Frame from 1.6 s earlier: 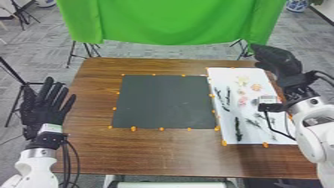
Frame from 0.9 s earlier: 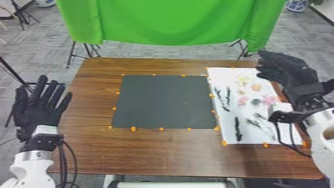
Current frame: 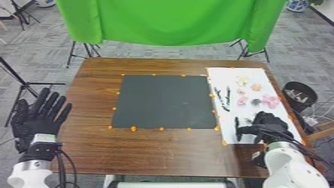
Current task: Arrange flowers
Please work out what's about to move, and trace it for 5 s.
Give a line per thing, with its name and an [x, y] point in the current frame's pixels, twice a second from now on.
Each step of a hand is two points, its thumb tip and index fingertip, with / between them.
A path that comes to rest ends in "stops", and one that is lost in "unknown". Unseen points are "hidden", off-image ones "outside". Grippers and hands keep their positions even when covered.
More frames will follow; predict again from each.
short leafy green sprig: [238, 129] [238, 128] [239, 127] [231, 123] [197, 111] [160, 103] [146, 104] [143, 110] [140, 115] stops
left hand: [22, 101]/[46, 89] [26, 101]/[49, 90] [30, 102]/[53, 91] [32, 102]/[55, 92] [35, 106]/[56, 96] [46, 108]/[64, 100] [55, 108]/[73, 100] [62, 106]/[79, 99] [68, 104]/[86, 97] [66, 103]/[84, 96] [48, 104]/[67, 96]
right hand: [238, 130]/[255, 120] [239, 132]/[250, 123] [239, 134]/[245, 127] [230, 128]/[235, 122] [195, 114]/[200, 109] [158, 102]/[163, 98] [143, 103]/[148, 100] [139, 109]/[145, 105] [135, 115]/[141, 111] [131, 116]/[141, 107] [153, 91]/[171, 71]

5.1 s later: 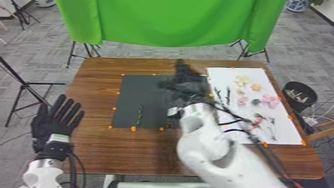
three-branched green sprig: [261, 125] [261, 125] [261, 125] [259, 126] [257, 127] [251, 118] [242, 103] [189, 102] [164, 105] [162, 109] [163, 115]
left hand: [43, 104]/[63, 96] [39, 105]/[59, 96] [36, 106]/[57, 96] [41, 107]/[61, 97] [46, 108]/[66, 99] [49, 108]/[68, 99] [50, 108]/[69, 99] [54, 106]/[73, 98] [60, 104]/[78, 97] [60, 105]/[78, 98] [57, 107]/[76, 99]
right hand: [159, 85]/[179, 62] [230, 99]/[246, 85] [285, 112]/[297, 105] [275, 121]/[283, 114] [265, 130]/[270, 124] [256, 125]/[259, 119] [247, 111]/[250, 105] [195, 106]/[198, 100] [169, 105]/[174, 100] [167, 105]/[174, 99] [170, 107]/[180, 99]

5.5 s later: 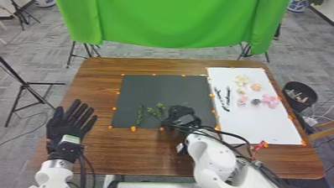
forked dark green sprig: [223, 99] [223, 99] [223, 99] [223, 99] [224, 99] [226, 101] [212, 105] [192, 112] [189, 114] stops
right hand: [163, 124]/[170, 117] [159, 124]/[164, 117] [180, 116]/[185, 108] [202, 107]/[205, 98] [220, 100]/[222, 91] [222, 104]/[223, 97] [207, 109]/[210, 102] [187, 115]/[191, 109] [187, 117]/[191, 111] [189, 113]/[202, 104] [202, 105]/[220, 94]

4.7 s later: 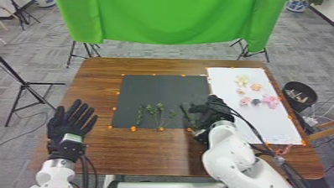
small pink rose: [245, 101] hidden hidden [244, 102] [236, 95] [211, 83] [153, 95] [140, 105] [132, 112] stops
left hand: [60, 108]/[78, 101] [61, 107]/[79, 100] [61, 108]/[80, 101] [61, 109]/[80, 102] [61, 110]/[79, 102] [62, 109]/[80, 102] [65, 108]/[83, 101] [67, 104]/[85, 98] [68, 102]/[86, 96] [65, 104]/[83, 97] [61, 106]/[80, 99]
right hand: [190, 110]/[209, 99] [211, 101]/[228, 90] [233, 108]/[238, 99] [245, 111]/[243, 103] [242, 107]/[236, 98] [219, 96]/[213, 85] [157, 101]/[156, 93] [142, 110]/[140, 101] [133, 113]/[133, 100] [168, 95]/[175, 76] [230, 80]/[237, 64]

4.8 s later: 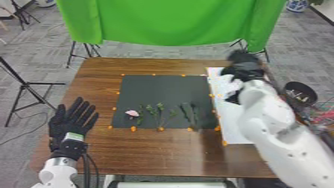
small blue flower: hidden hidden [261, 99] [259, 98] [240, 86] [180, 86] [145, 95] [145, 98] stops
left hand: [61, 105]/[80, 98] [60, 107]/[79, 99] [59, 109]/[79, 101] [61, 111]/[80, 103] [61, 110]/[81, 103] [65, 108]/[84, 101] [71, 102]/[89, 95] [73, 99]/[91, 93] stops
right hand: [221, 73]/[231, 55] [244, 91]/[247, 78] [261, 106]/[261, 96] [258, 103]/[261, 94] [238, 89]/[242, 82] [180, 90]/[181, 82] [145, 99]/[142, 90] [145, 102]/[142, 92] [144, 101]/[142, 90] [143, 102]/[142, 89] [155, 95]/[156, 81]

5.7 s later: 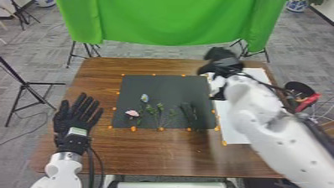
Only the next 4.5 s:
large pink lily: hidden [271, 101] [271, 104] [262, 101] [215, 88] [166, 96] [156, 101] [157, 104] [157, 106] [158, 108]
left hand: [65, 101]/[83, 95] [58, 104]/[78, 96] [57, 105]/[76, 97] [57, 106]/[77, 98] [57, 107]/[76, 100] [63, 106]/[82, 99] [65, 106]/[84, 99] [68, 105]/[86, 98] [70, 104]/[88, 98] [73, 104]/[90, 97]
right hand: [199, 72]/[206, 56] [248, 93]/[257, 80] [268, 106]/[273, 96] [259, 104]/[259, 96] [213, 91]/[209, 84] [164, 99]/[159, 89] [152, 103]/[149, 92] [149, 100]/[150, 85] [145, 98]/[151, 79] [143, 96]/[151, 74]

